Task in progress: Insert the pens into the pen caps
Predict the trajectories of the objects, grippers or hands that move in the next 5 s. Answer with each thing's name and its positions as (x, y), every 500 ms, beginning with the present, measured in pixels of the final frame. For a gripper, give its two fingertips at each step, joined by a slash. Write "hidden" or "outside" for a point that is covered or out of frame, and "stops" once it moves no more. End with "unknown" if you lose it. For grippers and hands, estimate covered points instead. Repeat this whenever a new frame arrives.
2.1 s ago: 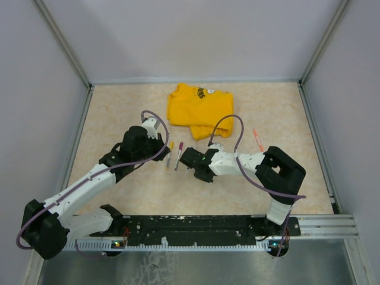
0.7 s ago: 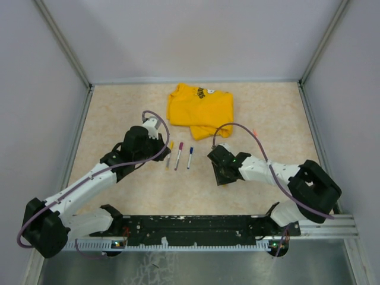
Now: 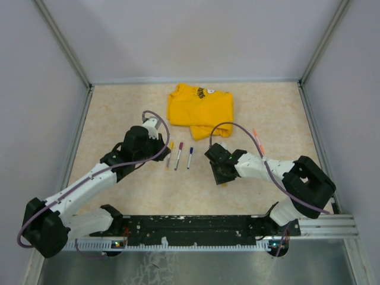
white pen: (169, 152) (169, 152) (175, 150) (186, 152) (203, 159) stops
yellow pen cap: (224, 184) (224, 184) hidden hidden (217, 145) (213, 144) (212, 146) (211, 147) (210, 148) (209, 150) (209, 153)
robot's left gripper: (169, 150)/(169, 150) (169, 150)/(169, 150) (170, 149)/(170, 149) (192, 162)/(192, 163) (204, 168)/(205, 169) stops
robot's right gripper: (219, 182)/(224, 181) (221, 182)/(222, 182) (216, 168)/(218, 168) (216, 151)/(217, 150) (219, 139)/(220, 139) (214, 141)/(215, 140) (213, 142)/(213, 141) (212, 143)/(213, 143) (211, 144)/(212, 144) (210, 146)/(211, 145) (209, 149)/(210, 149)

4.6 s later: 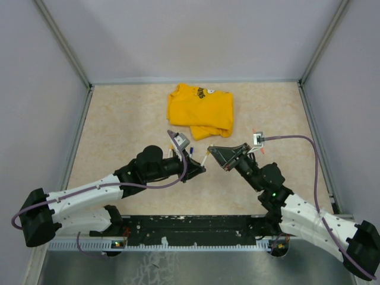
white pen: (205, 160) (205, 162) (204, 158) (204, 153) (204, 146) (203, 148) (204, 151) stops
yellow pen cap: (209, 151) (208, 153) (207, 149) (207, 144) (206, 139) (206, 138) (207, 141) (208, 144) stops
robot's left gripper: (205, 168)/(205, 169) (205, 169)/(205, 170) (205, 165)/(206, 165) (205, 160)/(205, 161) stops
robot's right gripper: (210, 147)/(210, 146) (209, 149)/(210, 149) (209, 145)/(209, 145) (205, 144)/(206, 143) (204, 150)/(207, 148) (214, 143)/(220, 140) (210, 131)/(217, 129) (205, 133)/(210, 131) (203, 136)/(205, 135) stops

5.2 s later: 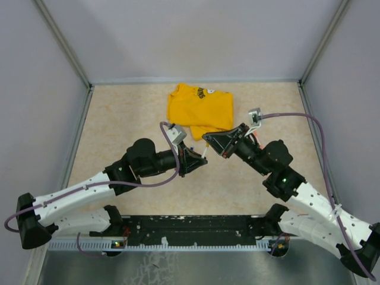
white pen: (205, 151) (204, 158) (203, 164) (204, 166) (202, 169) (201, 167) (209, 155) (215, 141) (212, 136) (210, 132) hidden
yellow pen cap: (207, 144) (207, 150) (206, 157) (207, 159) (205, 162) (204, 162) (211, 149) (217, 134) (214, 128) (212, 124) hidden
robot's left gripper: (206, 157)/(207, 158) (204, 163)/(205, 163) (203, 169)/(204, 170) (204, 171)/(204, 172) (202, 173)/(202, 173) (199, 175)/(199, 175) (210, 159)/(210, 160) (215, 149)/(215, 150) (213, 141)/(214, 141) (209, 152)/(210, 152) (206, 162)/(207, 163)
robot's right gripper: (203, 136)/(204, 135) (200, 143)/(201, 142) (202, 150)/(203, 150) (202, 153)/(203, 153) (201, 155)/(202, 155) (200, 158)/(201, 158) (208, 142)/(209, 141) (208, 145)/(211, 144) (213, 151)/(217, 148) (215, 169)/(220, 167) (217, 170)/(223, 168)

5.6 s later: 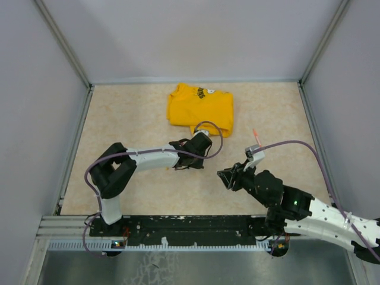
robot's left gripper: (199, 164)/(200, 164) (197, 165)/(201, 166) (191, 154)/(196, 156) (159, 150)/(164, 149) (134, 159)/(141, 155) (122, 170)/(135, 161) (122, 177)/(135, 168) (124, 175)/(133, 168) (127, 172)/(132, 169) (146, 173)/(151, 170) (174, 183)/(180, 182)

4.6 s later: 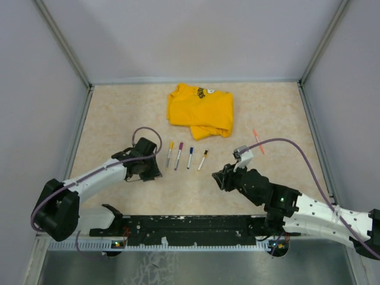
robot's left gripper: (155, 178)/(160, 175) (176, 184)/(182, 184) (174, 181)/(186, 180) (172, 178)/(185, 177) (158, 166)/(170, 163) (151, 163)/(164, 160) stops
robot's right gripper: (213, 173)/(219, 171) (214, 173)/(219, 171) (214, 173)/(220, 171) (213, 175)/(219, 172) (204, 184)/(209, 179) (230, 149)/(238, 148) (219, 158)/(226, 154) (217, 165)/(223, 162) (220, 163)/(227, 160) (248, 141)/(257, 142) (255, 141)/(263, 142)

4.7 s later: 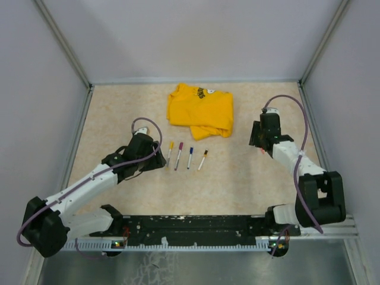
orange pen: (258, 141) (258, 141) (260, 141) (261, 142) (235, 154) (209, 166) (191, 162) (180, 156) (176, 157) stops
robot's left gripper: (153, 164)/(165, 162) (152, 164)/(165, 161) (151, 164)/(163, 162) (151, 163)/(164, 161) (154, 154)/(166, 153) (162, 148)/(173, 148) (172, 151)/(181, 151) (175, 151)/(182, 151) (179, 149)/(180, 149) stops
robot's right gripper: (253, 140)/(261, 142) (256, 144)/(264, 145) (258, 141)/(262, 142) (260, 141)/(261, 141) (236, 146)/(237, 146) (206, 165)/(207, 165) (190, 160)/(191, 160) (178, 156)/(179, 156) (175, 157)/(175, 156) (173, 159)/(178, 156) (173, 166)/(176, 164)

